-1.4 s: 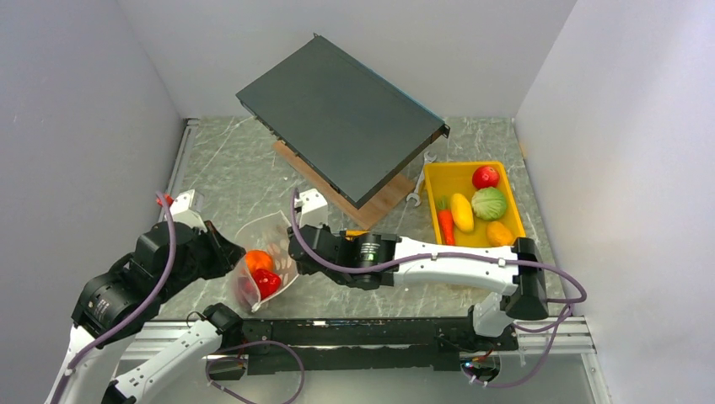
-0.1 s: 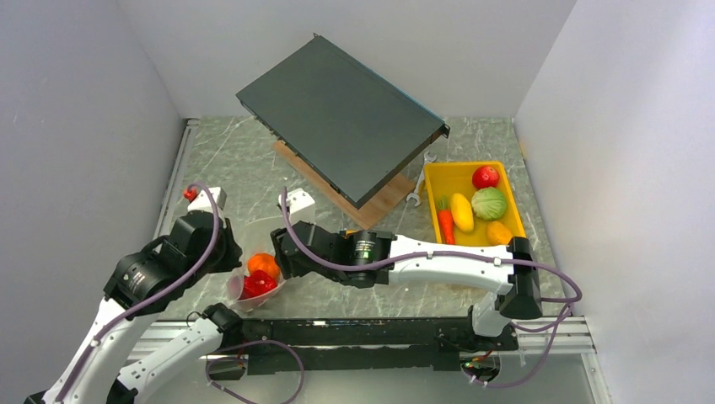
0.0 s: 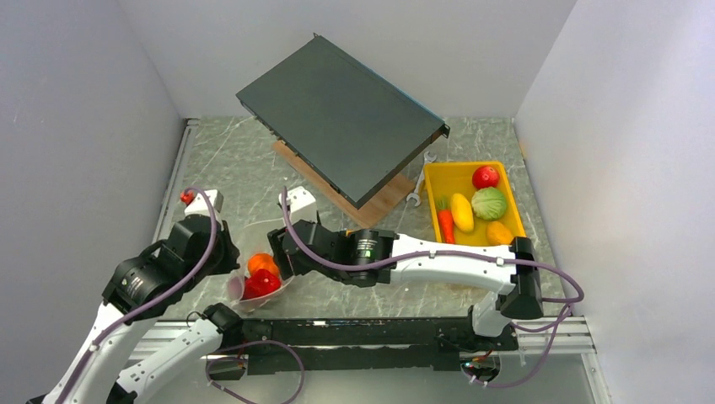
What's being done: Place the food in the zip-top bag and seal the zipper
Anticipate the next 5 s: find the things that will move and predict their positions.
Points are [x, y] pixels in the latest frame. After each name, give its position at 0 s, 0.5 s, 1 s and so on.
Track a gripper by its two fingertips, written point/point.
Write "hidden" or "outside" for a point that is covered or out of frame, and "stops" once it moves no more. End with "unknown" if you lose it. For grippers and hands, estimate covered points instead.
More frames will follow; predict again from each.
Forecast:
red apple: [485, 177] [485, 177] [485, 177] [485, 177] [485, 177] [485, 177] [485, 177] [485, 177] [474, 185] [441, 208] [411, 256]
robot's right gripper: [276, 258]/[298, 246] [368, 227]/[398, 211] [445, 234]/[473, 238] [448, 245]/[472, 254] [452, 221]/[474, 233] [486, 186]/[506, 203] [480, 168]/[503, 181] [474, 176]/[497, 187] [479, 164]/[502, 177] [441, 192]/[464, 203] [401, 261]/[423, 264]

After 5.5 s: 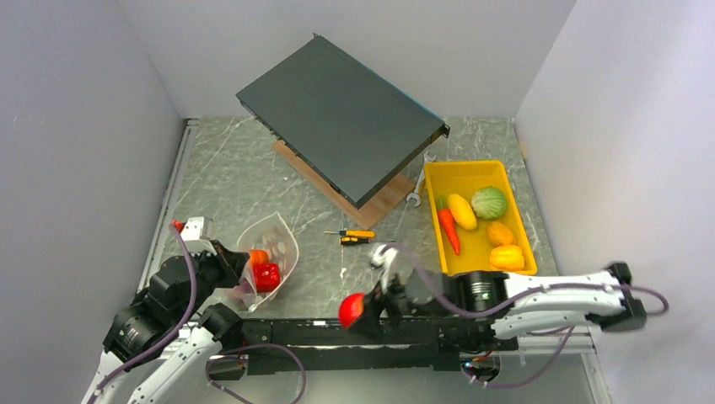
clear zip-top bag: [263, 261] [263, 261] [261, 263] [258, 264] [259, 264] [260, 263] [248, 248] [273, 271] [269, 272] [272, 269] [272, 264]
red apple: [356, 311] [265, 291] [263, 271] [266, 269] [266, 269] [267, 266] [255, 241] [275, 251] [276, 254] [275, 253] [270, 247]
round orange: [257, 260] [257, 260] hidden hidden [256, 260] [255, 260] [242, 265] [266, 266] [266, 266] [266, 266] hidden
red bell pepper: [266, 277] hidden [265, 279] [264, 280] [264, 280] [264, 279] [256, 266] [280, 276] [280, 276] [280, 277] [280, 268]
purple onion: [238, 288] hidden [238, 288] [238, 288] [238, 288] [238, 288] [252, 293] [269, 304] [271, 305] [271, 305] [278, 287]
robot's left gripper: [246, 254]/[246, 254] [247, 254]/[247, 254] [245, 254]/[245, 254] [243, 254]/[243, 254] [243, 254]/[243, 254] [244, 254]/[244, 254] [241, 241]/[241, 241] [253, 265]/[253, 265] [248, 264]/[248, 264] [250, 265]/[250, 265] [259, 242]/[259, 242]
robot's right gripper: [349, 325]/[363, 301] [250, 309]/[272, 278] [260, 253]/[285, 229] [249, 256]/[278, 228] [269, 259]/[295, 239] [292, 271]/[311, 261] [265, 220]/[265, 220] [263, 249]/[284, 238] [281, 262]/[307, 247] [291, 253]/[304, 246] [262, 230]/[262, 230]

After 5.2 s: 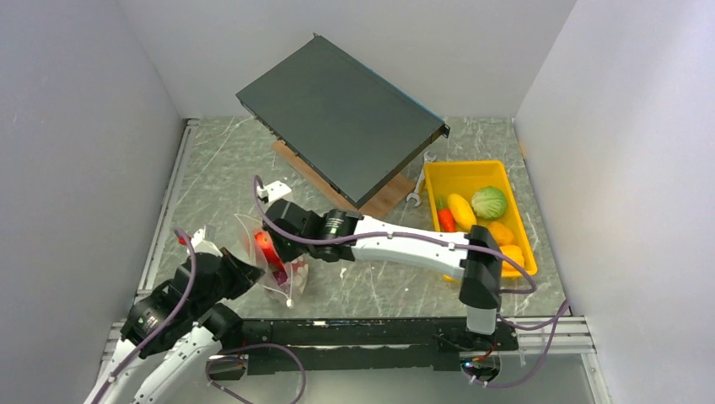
yellow bell pepper: [507, 258] [507, 258] [507, 258] [507, 258] [507, 258] [507, 258] [507, 258] [507, 258] [507, 258] [508, 250] [508, 241]
purple onion: [280, 279] [285, 290] [276, 294] [267, 299] stops
robot's left gripper: [261, 270]/[261, 270] [252, 252]/[252, 252] [246, 255]/[246, 255] [244, 256]/[244, 256] stops
robot's right gripper: [277, 248]/[277, 248] [270, 234]/[270, 234] [271, 244]/[271, 244] [260, 236]/[272, 228] [294, 204]/[320, 189] [449, 157]/[475, 163] [502, 203]/[519, 219] [504, 222]/[523, 251] [504, 232]/[521, 261] [498, 240]/[513, 268] [501, 237]/[513, 258]

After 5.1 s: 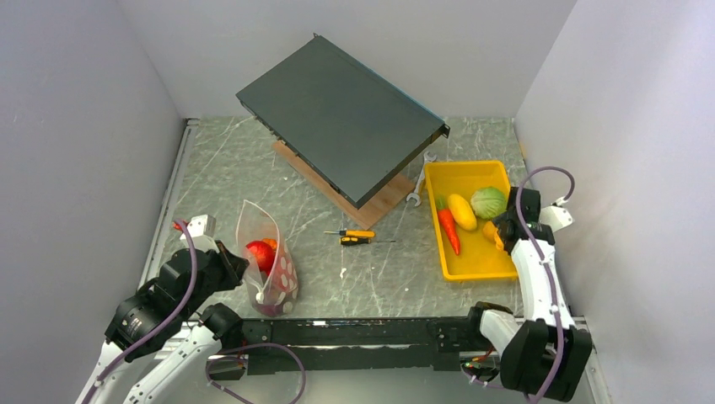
yellow bell pepper: [508, 239] [474, 185] [355, 188] [268, 227] hidden hidden hidden [279, 253] stops
robot's right gripper: [506, 228]/[518, 249] [496, 176]/[512, 196] [347, 193]/[374, 188] [251, 250]/[277, 232] [250, 263]/[274, 243] [249, 273]/[281, 245] [264, 247]/[301, 221] [382, 189]/[423, 184] [461, 194]/[493, 210] [485, 218]/[506, 241] [492, 226]/[509, 252]

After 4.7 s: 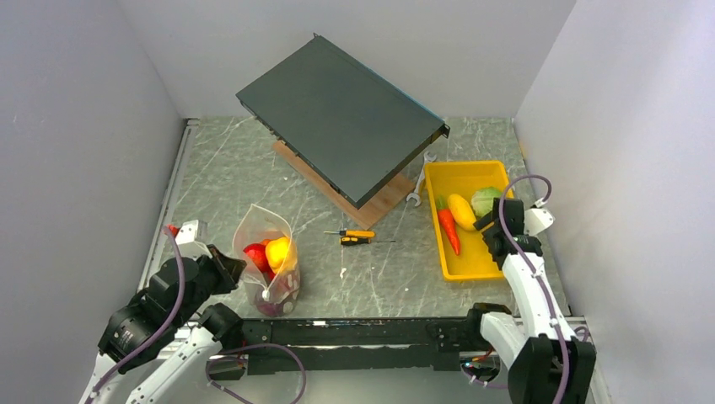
red apple: [257, 258] [258, 257] [259, 257] [259, 257] [259, 257] [259, 257] [258, 257] hidden hidden [245, 266] [246, 266]
bumpy orange-yellow fruit: [497, 230] [497, 230] [497, 230] hidden [513, 148] [443, 141] [301, 194] hidden hidden [261, 292] [260, 293]
robot's right gripper: [487, 227]/[506, 251] [491, 223]/[508, 249] [484, 222]/[500, 245] [491, 220]/[502, 236] [500, 165]/[512, 182] [441, 135]/[451, 136] [271, 240]/[290, 226] [256, 264]/[278, 244] [254, 270]/[285, 241] [318, 214]/[356, 194] [447, 157]/[484, 169]

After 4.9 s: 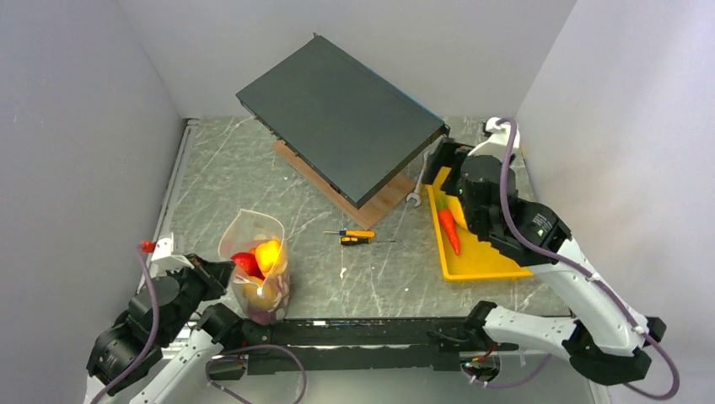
yellow mango: [461, 212] [461, 212] [461, 212] [461, 212] [468, 206] [475, 182] [483, 158] [385, 156] [292, 211] [243, 247] [244, 252]
robot's right gripper: [430, 157]/[468, 165] [492, 179]/[520, 201] [458, 199]/[479, 219] [457, 204]/[479, 222] [450, 209]/[471, 222] [460, 204]/[477, 214] [476, 155]/[492, 167] [380, 153]/[395, 154] [251, 245]/[272, 230] [241, 251]/[263, 237] [241, 245]/[271, 235]

